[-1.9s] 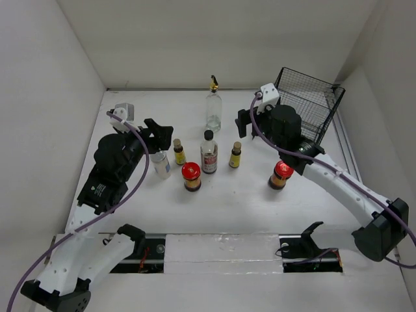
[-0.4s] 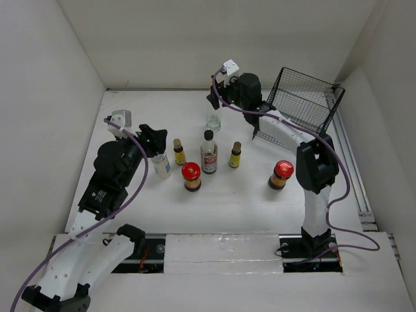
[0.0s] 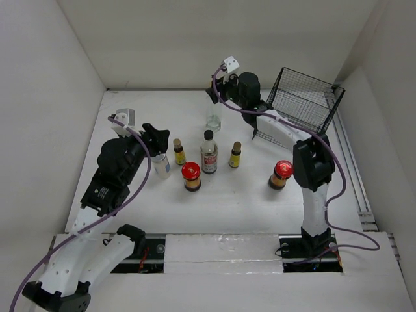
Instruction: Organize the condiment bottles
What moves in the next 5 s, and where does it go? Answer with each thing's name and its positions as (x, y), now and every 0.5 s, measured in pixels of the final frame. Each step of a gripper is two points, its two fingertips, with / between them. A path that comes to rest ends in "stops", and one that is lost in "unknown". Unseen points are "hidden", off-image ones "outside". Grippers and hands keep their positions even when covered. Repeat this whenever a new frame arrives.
clear glass bottle with gold pourer: (213, 109) (213, 109) (225, 74) (286, 50) (297, 57) (299, 63) (293, 79) (291, 88) stops
robot's right gripper: (206, 90)/(216, 83) (206, 89)/(213, 85) (224, 48)/(233, 45) (307, 0)/(318, 2) (309, 20)/(319, 22) (316, 21)/(326, 24) (305, 47)/(314, 50) (300, 56)/(308, 59) (299, 65)/(307, 68) (301, 46)/(319, 52) (247, 94)/(253, 90)

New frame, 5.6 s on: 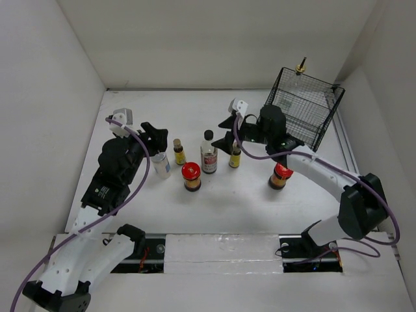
black-capped bottle with red label: (209, 154) (209, 152) (209, 151) (243, 105) (302, 87) (324, 82) (322, 88) (312, 100) stops
robot's right gripper: (211, 143)/(218, 126) (197, 145)/(201, 132) (197, 134)/(200, 127) (234, 72)/(241, 67) (321, 47)/(330, 48) (346, 34)/(355, 37) (330, 63)/(338, 65) (318, 73)/(335, 77) (296, 68)/(296, 68) (234, 140)/(250, 133) (224, 147)/(236, 140)

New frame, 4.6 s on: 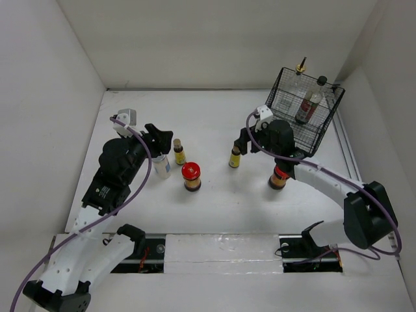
small yellow-label bottle: (235, 155) (234, 155) (235, 154) (237, 154) (248, 131) (272, 103) (283, 102) (278, 111) (278, 113) stops
robot's right gripper: (234, 142)/(249, 135) (224, 146)/(236, 140) (228, 143)/(240, 136) (233, 141)/(239, 139) (241, 124)/(248, 122) (280, 76)/(288, 75) (284, 81)/(291, 80) (276, 96)/(283, 96) (272, 97)/(286, 98) (260, 96)/(261, 95) (207, 168)/(219, 151)

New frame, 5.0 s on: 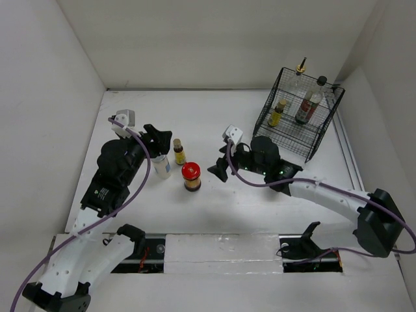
red-lidded sauce jar: (191, 177) (187, 177) (187, 177) (197, 169) (232, 132) (296, 110) (302, 103) (300, 110) (296, 117) (294, 121) (294, 121)
robot's right gripper: (207, 169)/(218, 151) (188, 185)/(195, 165) (182, 182)/(190, 163) (179, 177)/(187, 163) (218, 133)/(233, 123) (290, 99)/(309, 100) (298, 89)/(316, 92) (299, 90)/(317, 93) (291, 105)/(308, 108) (288, 101)/(308, 106) (281, 125)/(296, 127)

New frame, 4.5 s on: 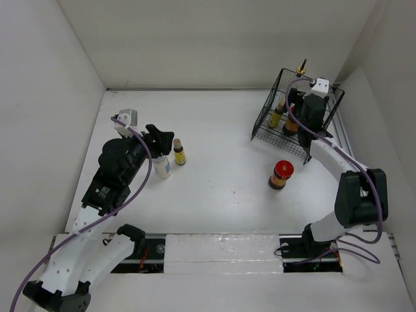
red-lidded sauce jar: (281, 175) (281, 175) (281, 174) (279, 168) (309, 130) (322, 115) (317, 118) (311, 128) stops
robot's left gripper: (155, 133)/(172, 132) (156, 133)/(170, 133) (156, 133)/(170, 133) (155, 133)/(170, 133) (156, 133)/(170, 133) (156, 133)/(170, 133) (157, 133)/(171, 133) (157, 133)/(172, 133) (157, 133)/(171, 133) (160, 132)/(163, 132) (153, 132)/(164, 131)
robot's right gripper: (288, 99)/(309, 104) (279, 131)/(296, 133) (271, 166)/(294, 167) (274, 168)/(292, 168) (306, 112)/(326, 118) (324, 103)/(342, 109) (315, 109)/(332, 114) (309, 111)/(327, 118) (310, 93)/(316, 94) (198, 146)/(210, 134) (173, 149)/(180, 138)

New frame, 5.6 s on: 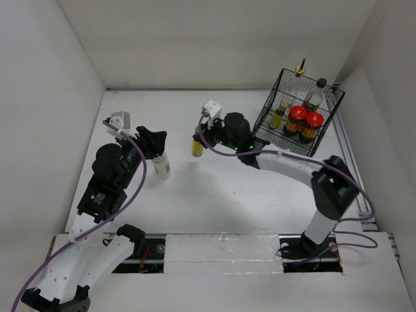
small yellow-label bottle: (198, 143) (264, 110) (271, 118) (270, 124) stops
white shaker with blue label: (161, 164) (161, 164) (161, 164) (161, 164) (161, 164) (161, 163) (174, 155) (236, 137) (301, 133) (299, 132) (295, 136)
robot's left gripper: (153, 132)/(165, 131) (154, 132)/(167, 131) (154, 132)/(167, 131) (153, 132)/(167, 131) (141, 132)/(158, 129) (124, 137)/(147, 129) (126, 137)/(150, 129) (133, 136)/(158, 131) (135, 137)/(159, 132) (135, 136)/(159, 132) (140, 136)/(164, 131)
robot's right gripper: (193, 134)/(198, 129) (265, 96)/(273, 94) (268, 112)/(276, 111) (265, 109)/(284, 108) (219, 122)/(220, 121) (159, 171)/(167, 153) (153, 160)/(160, 148) (263, 98)/(279, 95) (300, 114)/(316, 117) (299, 110)/(315, 114) (291, 120)/(306, 124)

